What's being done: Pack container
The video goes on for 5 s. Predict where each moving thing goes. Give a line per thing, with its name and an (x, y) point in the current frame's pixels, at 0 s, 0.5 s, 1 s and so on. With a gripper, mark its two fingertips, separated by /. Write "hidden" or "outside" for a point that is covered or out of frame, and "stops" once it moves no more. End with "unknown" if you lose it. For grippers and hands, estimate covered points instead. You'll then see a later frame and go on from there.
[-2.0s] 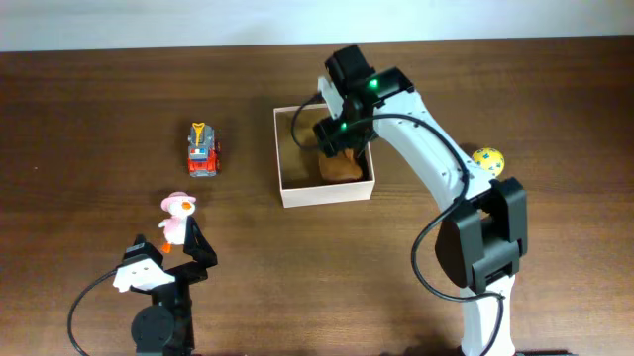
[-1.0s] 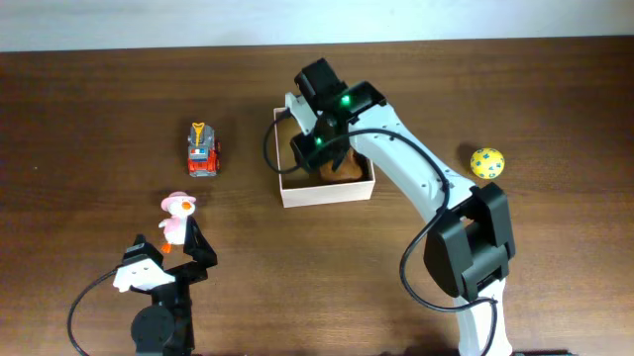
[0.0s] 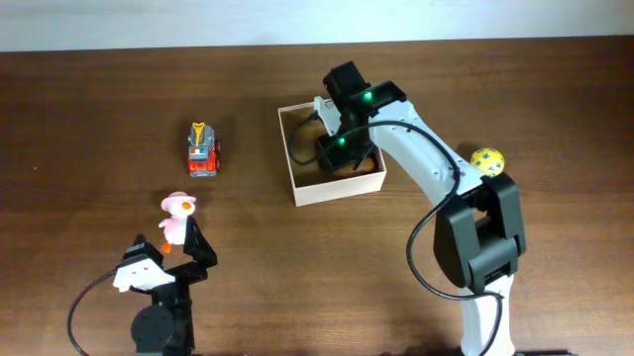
robot's left gripper: (144, 234)/(190, 217) (144, 234)/(190, 217) (144, 234)/(190, 217) (144, 234)/(190, 217) (144, 234)/(190, 217) (144, 234)/(190, 217) (144, 234)/(190, 217) (144, 234)/(190, 217) (136, 233)/(184, 215) (81, 162)/(149, 142) (133, 129)/(189, 118)
robot's right gripper: (321, 165)/(338, 158) (303, 115)/(328, 103) (414, 76)/(461, 71) (482, 91)/(534, 96) (498, 92)/(550, 100) stops

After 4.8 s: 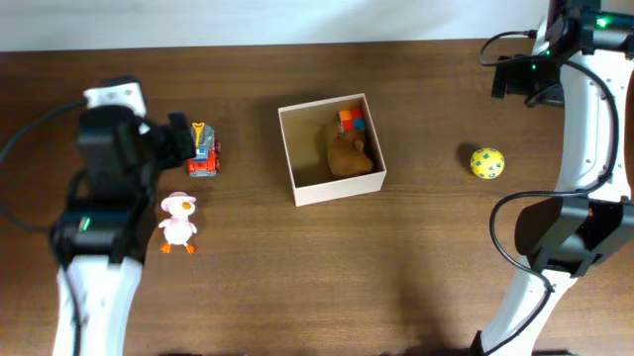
robot's left gripper: (116, 124)/(176, 110) (143, 137)/(196, 128) (151, 126)/(200, 119) (160, 130)/(202, 122) (141, 95)/(176, 86) (191, 122)/(230, 119) (186, 129)/(224, 125) (191, 143)/(227, 139) (190, 151)/(224, 147) (192, 158)/(225, 154) (197, 158)/(227, 153)

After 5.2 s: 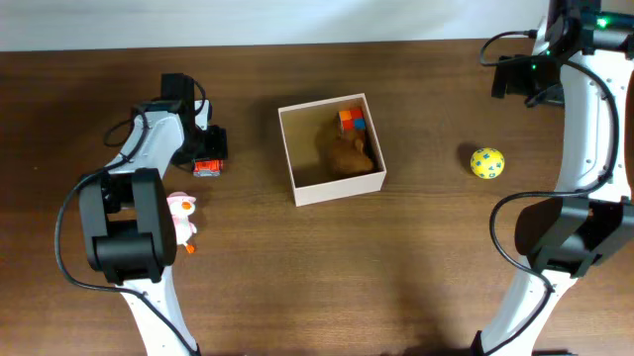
red and grey toy truck: (207, 150) (206, 145) (209, 119) (240, 101) (271, 84) (307, 94) (311, 109) (309, 127) (305, 129) stops
robot's left gripper: (198, 156)/(226, 152) (199, 154)/(225, 150) (196, 116)/(223, 110) (222, 90)/(247, 82) (266, 81)/(291, 74) (305, 86)/(331, 80) (305, 109)/(334, 104) (303, 131)/(330, 125) (297, 131)/(324, 126) (294, 122)/(322, 117) (296, 129)/(323, 124)

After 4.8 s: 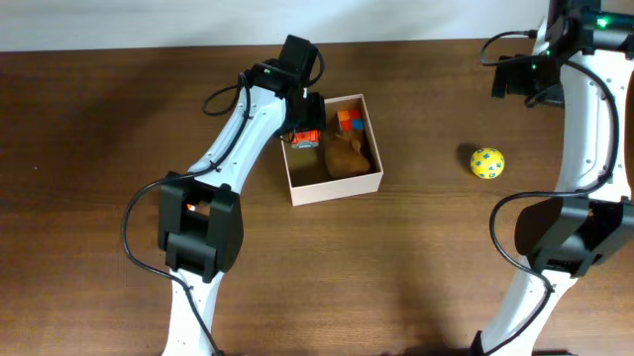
red and grey toy truck: (304, 125) (302, 130) (302, 137) (302, 145) (302, 145) (301, 145) (300, 146) (299, 146) (297, 151) stops
robot's left gripper: (296, 124)/(323, 119) (294, 131)/(321, 125) (291, 129)/(322, 123) (287, 123)/(318, 117) (310, 103)/(327, 102) (329, 124)/(334, 125) (327, 129)/(332, 130) (320, 126)/(325, 127) (311, 130)/(316, 131) (311, 119)/(318, 121) (311, 125)/(311, 125)

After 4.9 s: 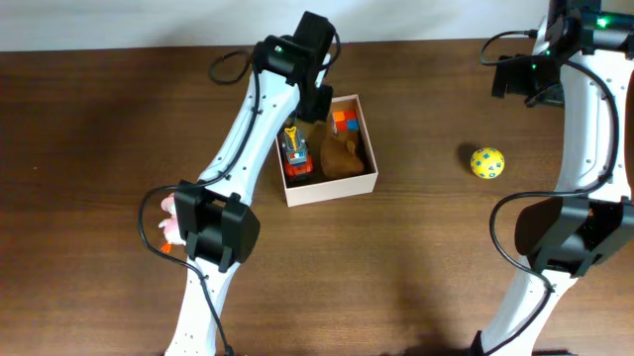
robot's left gripper: (311, 113)/(314, 113) (316, 143)/(316, 143) (317, 162)/(317, 162) (315, 166)/(315, 166) (307, 160)/(307, 160) (297, 121)/(297, 121) (209, 82)/(246, 75) (133, 57)/(185, 51) (135, 140)/(180, 134) (165, 168)/(204, 162) (176, 205)/(213, 200)

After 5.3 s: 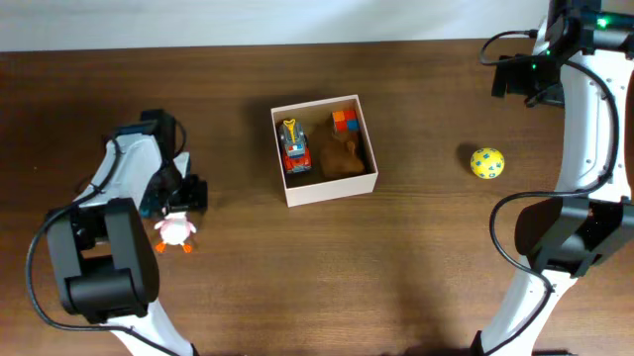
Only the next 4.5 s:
white toy duck with pink hat: (176, 222) (178, 222) (180, 214) (185, 175) (222, 116) (286, 121) (314, 147) (306, 163) stops
robot's left gripper: (169, 219)/(205, 213) (173, 220)/(203, 214) (184, 214)/(191, 212) (178, 157)/(181, 156) (240, 85)/(244, 85) (301, 95)/(303, 95) (324, 133)/(325, 133) (311, 152)/(313, 153) (301, 149)/(318, 155) (294, 156)/(318, 165)

